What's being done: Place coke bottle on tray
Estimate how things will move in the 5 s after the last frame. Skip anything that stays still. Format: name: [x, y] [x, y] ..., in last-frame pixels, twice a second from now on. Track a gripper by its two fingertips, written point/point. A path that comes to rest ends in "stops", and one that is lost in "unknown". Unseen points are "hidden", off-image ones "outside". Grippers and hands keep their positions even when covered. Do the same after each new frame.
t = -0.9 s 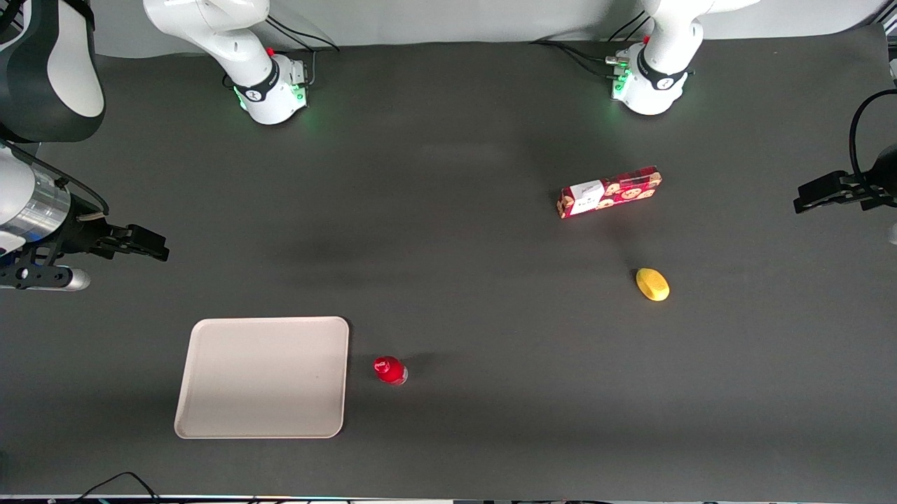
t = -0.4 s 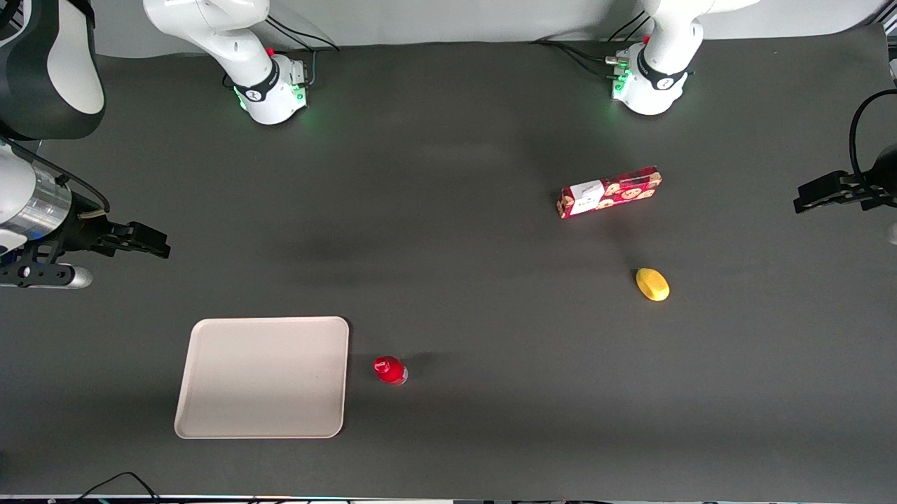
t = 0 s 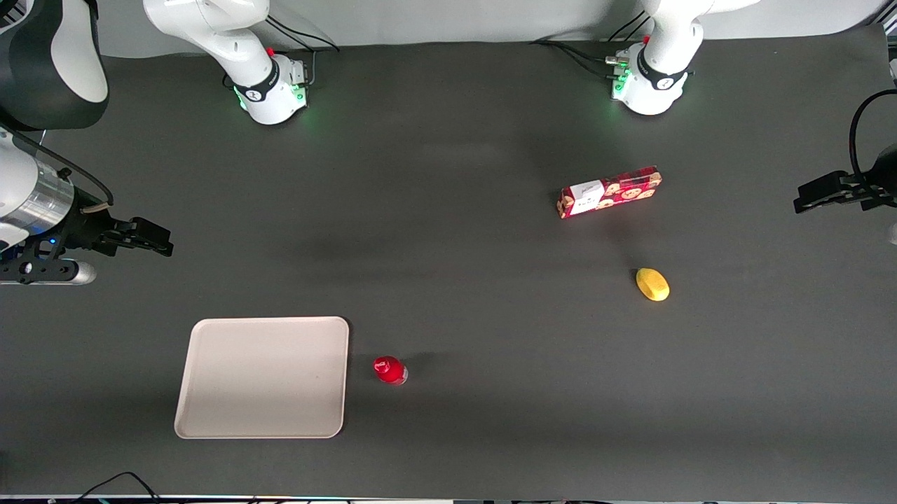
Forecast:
red coke bottle: [390, 371] [390, 371] [390, 371] [390, 371] [390, 371] [390, 371] [398, 374] [392, 371] [313, 340] [187, 328] [182, 346]
gripper: [119, 251]/[170, 252] [171, 276]/[224, 274] [282, 325]/[328, 333] [331, 354]/[372, 365] [354, 365]/[393, 377] [364, 368]/[394, 377] [376, 370]/[399, 376] [373, 370]/[387, 375] [291, 343]/[309, 344] [161, 330]/[181, 325] [150, 356]/[168, 351]

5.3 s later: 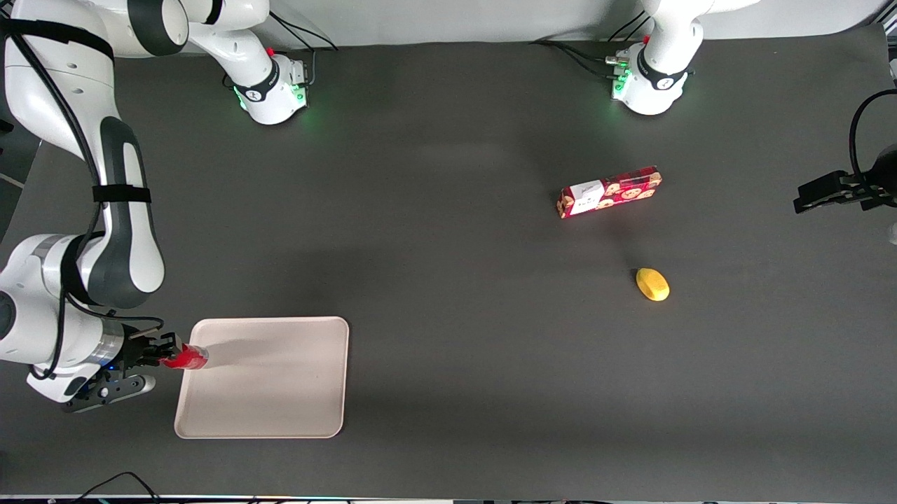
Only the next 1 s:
gripper: [160, 362]/[176, 357] [169, 364]/[185, 359] [158, 369]/[194, 358]

